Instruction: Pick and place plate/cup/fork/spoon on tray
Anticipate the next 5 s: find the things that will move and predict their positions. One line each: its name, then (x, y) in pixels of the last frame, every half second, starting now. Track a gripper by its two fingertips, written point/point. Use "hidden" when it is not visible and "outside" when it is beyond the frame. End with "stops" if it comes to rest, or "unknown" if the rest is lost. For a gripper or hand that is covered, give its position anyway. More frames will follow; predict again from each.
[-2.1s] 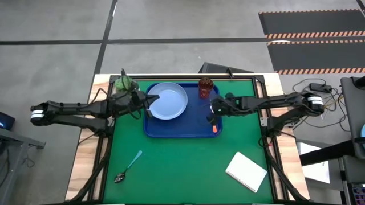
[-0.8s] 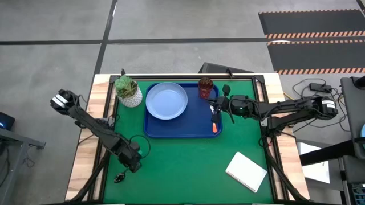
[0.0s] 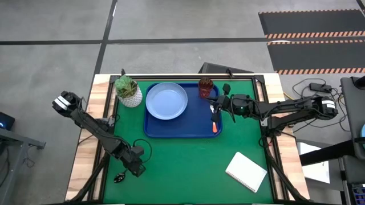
spoon with light blue handle: (128, 167) (128, 167) (128, 167) (128, 167) (128, 167) (135, 167) hidden hidden (162, 151) (168, 145) (174, 140)
robot's left gripper: (135, 169)/(135, 169) (135, 169)/(135, 169) (136, 171)/(137, 172) (129, 167)/(132, 170) (128, 165)/(130, 167) (135, 167)/(135, 167) (152, 158)/(152, 158) (169, 157)/(169, 157) (177, 153)/(177, 153) (179, 146)/(179, 146) (180, 144)/(180, 144)
robot's right gripper: (205, 96)/(205, 96) (205, 96)/(205, 96) (205, 96)/(205, 96) (205, 96)/(205, 96) (205, 96)/(205, 96) (205, 97)/(205, 97) (204, 98)/(204, 98) (203, 116)/(203, 116) (201, 128)/(199, 122) (189, 142)/(185, 136) (189, 149)/(183, 145)

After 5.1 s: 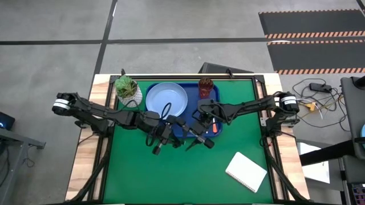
spoon with light blue handle: (176, 138) (176, 137) (179, 136) (184, 133) (188, 131) (190, 130) stops
robot's left gripper: (180, 143)/(180, 143) (180, 143)/(180, 143) (182, 138)/(181, 140) (175, 124)/(174, 129) (169, 121)/(169, 126) (167, 123)/(167, 128) (167, 117)/(167, 123) (162, 106)/(163, 112) stops
robot's right gripper: (189, 150)/(184, 146) (185, 146)/(185, 146) (183, 142)/(183, 142) (184, 130)/(184, 130) (187, 122)/(187, 122) (190, 120)/(190, 120) (190, 122)/(190, 122) (191, 127)/(191, 127) (187, 132)/(187, 129) stops

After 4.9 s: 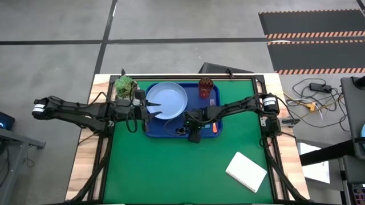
spoon with light blue handle: (192, 129) (193, 129) (195, 124) (196, 116) stops
robot's left gripper: (160, 105)/(161, 111) (160, 105)/(161, 110) (160, 105)/(161, 111) (157, 100)/(159, 106) (156, 99)/(157, 105) stops
robot's right gripper: (185, 131)/(186, 128) (185, 129)/(185, 129) (188, 124)/(188, 124) (191, 113)/(191, 113) (190, 112)/(191, 112) (191, 112)/(191, 112) (191, 112)/(192, 112) (190, 110)/(192, 109) (188, 107)/(188, 107) stops

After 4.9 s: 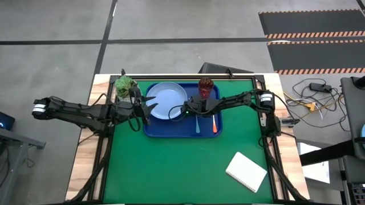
robot's left gripper: (155, 97)/(157, 102) (155, 97)/(157, 102) (165, 107)/(165, 109) (170, 110)/(170, 110) (177, 111)/(177, 111) (181, 109)/(181, 109) (182, 111)/(182, 111) (185, 109)/(185, 109) (179, 112)/(179, 112) (183, 112)/(183, 112) (185, 107)/(185, 107)
robot's right gripper: (189, 107)/(190, 107) (189, 107)/(189, 107) (201, 112)/(201, 112) (211, 108)/(211, 108) (215, 106)/(215, 106) (215, 106)/(215, 106) (214, 108)/(214, 108) stops

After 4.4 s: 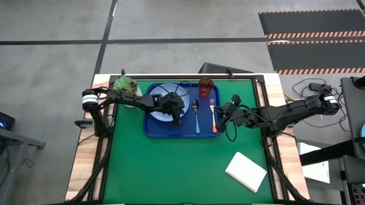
robot's left gripper: (183, 112)/(183, 112) (185, 109)/(185, 109) (179, 109)/(179, 109) (160, 110)/(160, 110) (147, 111)/(147, 111) (143, 112)/(143, 112) (142, 113)/(142, 113) (145, 115)/(145, 115) stops
robot's right gripper: (214, 108)/(214, 108) (214, 108)/(214, 108) (214, 113)/(214, 113) (223, 112)/(223, 112) (228, 111)/(228, 111) (231, 110)/(231, 110) (235, 108)/(235, 108) (236, 110)/(236, 110) (233, 113)/(233, 113) (234, 109)/(234, 109) (234, 108)/(234, 108)

